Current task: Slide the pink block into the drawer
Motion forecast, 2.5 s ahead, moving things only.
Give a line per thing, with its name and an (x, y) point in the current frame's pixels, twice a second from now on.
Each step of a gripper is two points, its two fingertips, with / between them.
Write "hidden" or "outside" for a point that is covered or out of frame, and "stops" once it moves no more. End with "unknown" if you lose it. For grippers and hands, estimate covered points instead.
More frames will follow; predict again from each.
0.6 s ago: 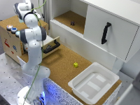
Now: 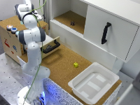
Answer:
white robot gripper: (30, 27)/(32, 27) (32, 29)/(34, 28) (36, 31)/(37, 31) (38, 32)/(40, 33) (43, 36)/(44, 36) (48, 41)/(49, 41)

